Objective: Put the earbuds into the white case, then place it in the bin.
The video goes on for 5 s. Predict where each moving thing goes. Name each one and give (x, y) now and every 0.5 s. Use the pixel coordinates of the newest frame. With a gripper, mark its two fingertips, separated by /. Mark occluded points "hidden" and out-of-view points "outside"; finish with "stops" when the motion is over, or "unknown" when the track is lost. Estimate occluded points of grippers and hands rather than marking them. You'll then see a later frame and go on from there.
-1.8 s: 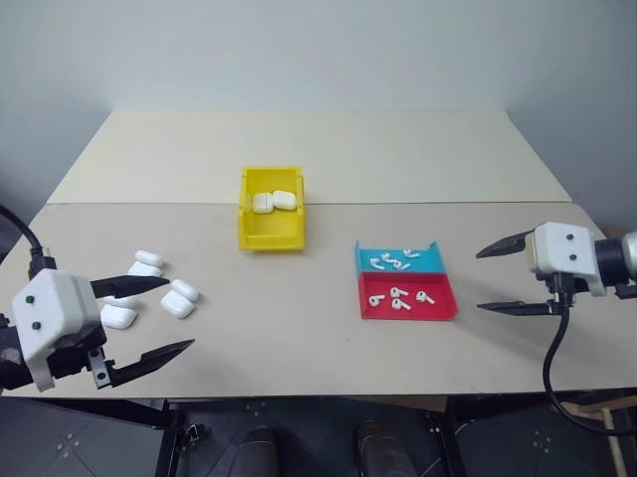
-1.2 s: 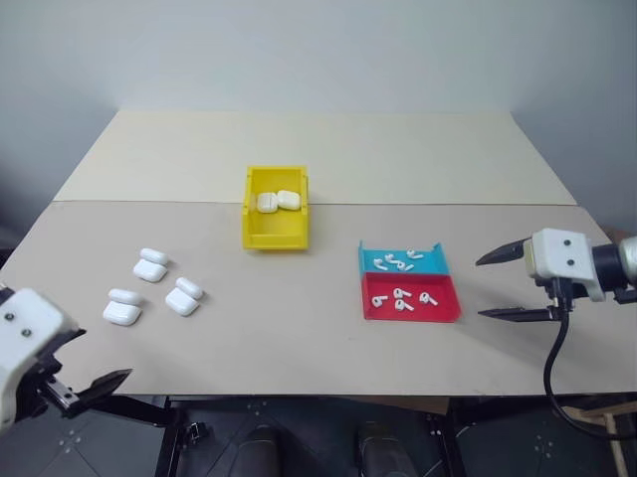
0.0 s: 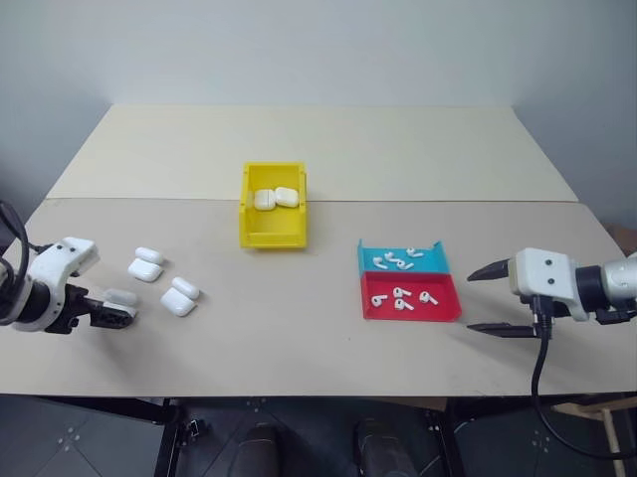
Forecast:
white earbud charging case: (119, 307) (121, 306) (124, 304) (126, 302) (164, 268) (212, 226) (270, 248) (298, 284) (301, 289) stops
left gripper: (115, 308)/(133, 320) (120, 302)/(140, 314) (124, 298)/(145, 314) (127, 295)/(149, 313) (160, 263)/(185, 284) (206, 222)/(235, 249) (263, 238)/(292, 270) (292, 267)/(319, 304) (295, 272)/(322, 310) stops
right gripper: (466, 279)/(466, 326) (466, 279)/(466, 325) (466, 278)/(466, 325) (467, 277)/(466, 324) (475, 268)/(474, 316) (486, 256)/(484, 307) (458, 260)/(457, 306) (436, 275)/(434, 304) (431, 284)/(429, 302) (429, 287)/(428, 303) (430, 289)/(429, 303)

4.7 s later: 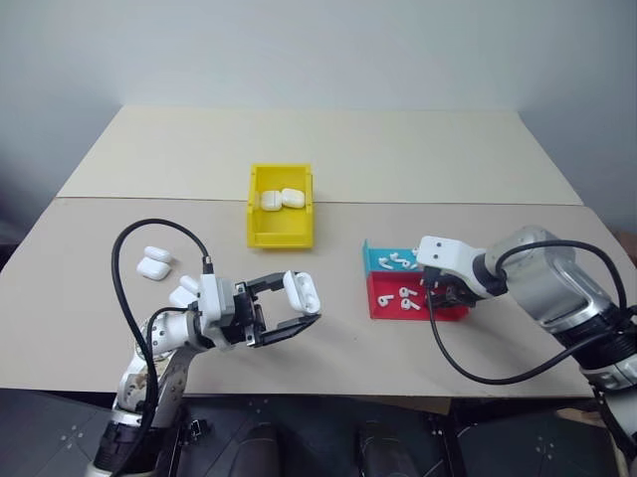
white earbud charging case: (302, 293) (301, 292) (301, 290) (302, 279) (353, 258) (354, 257) (354, 257) (356, 259) (356, 261) (349, 268) (333, 284)
white earbud: (433, 299) (433, 299) (433, 299) (419, 243) (404, 194) (382, 213) (361, 232) (358, 238) (359, 246) (353, 257) (337, 273)
left gripper: (296, 276)/(321, 315) (294, 275)/(320, 314) (294, 274)/(320, 312) (297, 262)/(323, 302) (348, 241)/(373, 288) (349, 241)/(375, 288) (349, 240)/(376, 288) (351, 241)/(376, 289) (351, 244)/(375, 292) (345, 251)/(368, 298) (330, 266)/(351, 312)
right gripper: (430, 288)/(429, 303) (430, 290)/(430, 303) (431, 293)/(431, 302) (419, 238)/(417, 249) (400, 182)/(392, 203) (378, 201)/(372, 222) (357, 220)/(352, 241) (355, 226)/(352, 248) (358, 228)/(354, 256) (368, 227)/(362, 260) (383, 232)/(379, 253)

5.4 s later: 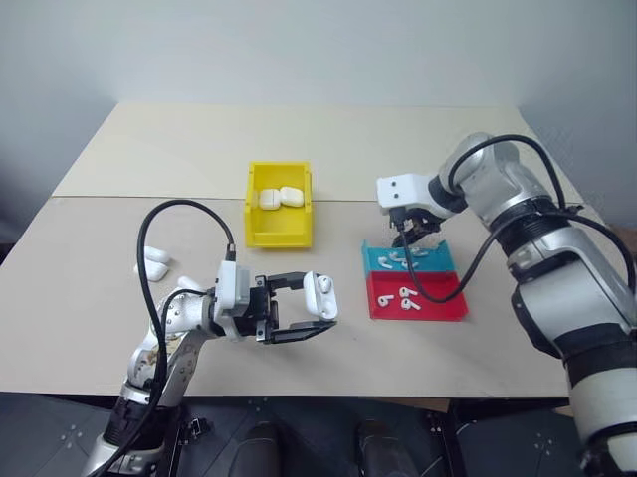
white earbud charging case: (320, 296) (321, 297) (321, 297) (320, 296) (320, 296) (320, 295) (323, 290) (331, 275) (354, 249) (361, 247) (360, 251)
white earbud: (324, 285) (324, 286) (324, 286) (323, 285) (322, 285) (323, 284) (327, 278) (334, 263) (359, 238) (366, 236) hidden
white earbud: (396, 257) (393, 257) (392, 256) (392, 256) (392, 256) (393, 252) (396, 232) (405, 195) (464, 172) (413, 214) (372, 242)
left gripper: (318, 277)/(337, 322) (320, 279)/(339, 323) (319, 279)/(339, 323) (317, 278)/(337, 322) (317, 277)/(337, 322) (318, 277)/(338, 321) (320, 271)/(341, 315) (327, 255)/(349, 301) (349, 233)/(375, 280) (356, 231)/(381, 279) (356, 234)/(379, 282)
right gripper: (396, 236)/(392, 247) (392, 247)/(391, 258) (391, 250)/(392, 262) (390, 251)/(392, 262) (389, 252)/(391, 261) (390, 248)/(392, 257) (395, 228)/(394, 238) (405, 190)/(401, 203) (456, 163)/(453, 180) (404, 205)/(403, 224) (366, 232)/(364, 252)

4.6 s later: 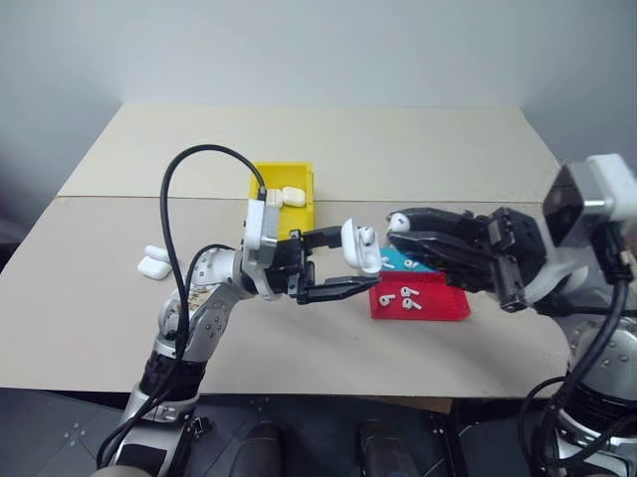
white earbud charging case: (361, 247) (360, 251) (360, 252) (359, 255) (357, 259) (355, 262) (355, 267) (355, 271) stops
white earbud: (366, 236) hidden (365, 241) (364, 244) (363, 248) (361, 251) (360, 257) (360, 261) stops
white earbud: (397, 225) (366, 246) (371, 253) (374, 259) (377, 266) (380, 273) (377, 279) (373, 284) (372, 285) (369, 286) (365, 283)
left gripper: (356, 232)/(381, 279) (355, 235)/(378, 283) (355, 236)/(379, 284) (354, 238)/(377, 287) (353, 240)/(373, 290) (351, 242)/(370, 293) (351, 247)/(369, 297) (351, 250)/(368, 300) stops
right gripper: (388, 216)/(387, 236) (360, 236)/(358, 256) (366, 243)/(359, 263) (370, 249)/(364, 269) (374, 256)/(368, 277) (378, 263)/(372, 284) (374, 270)/(369, 291) (370, 275)/(365, 296) (370, 275)/(365, 297) (368, 275)/(366, 302) (365, 257)/(365, 284)

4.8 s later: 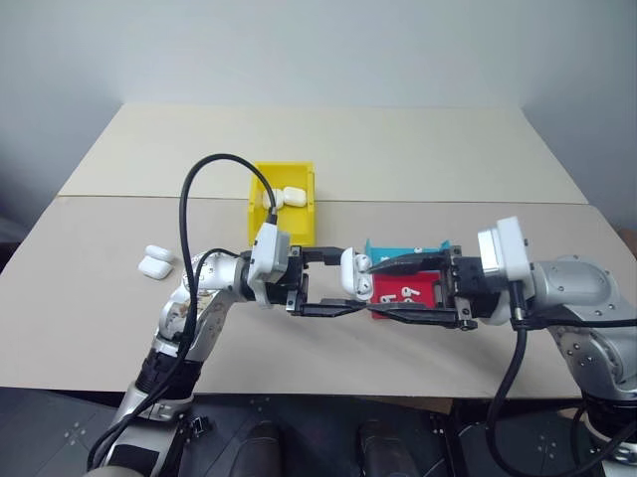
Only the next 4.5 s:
white earbud charging case: (356, 274) (360, 271) (365, 269) (366, 270) (367, 272) (335, 218) (289, 161) (289, 184) (290, 207) (286, 218)
left gripper: (354, 252)/(369, 305) (357, 251)/(372, 301) (362, 248)/(375, 296) (362, 250)/(374, 297) (363, 252)/(373, 298) (327, 206)/(347, 237) (274, 158)/(305, 171) (260, 177)/(293, 202) (246, 195)/(282, 233) (216, 225)/(251, 269)
right gripper: (365, 271)/(365, 307) (364, 236)/(364, 250) (352, 237)/(352, 242) (358, 252)/(359, 257) (365, 266)/(366, 272) (387, 249)/(388, 255) (409, 226)/(410, 230) (437, 239)/(438, 243) (465, 252)/(466, 256) (506, 253)/(506, 257)

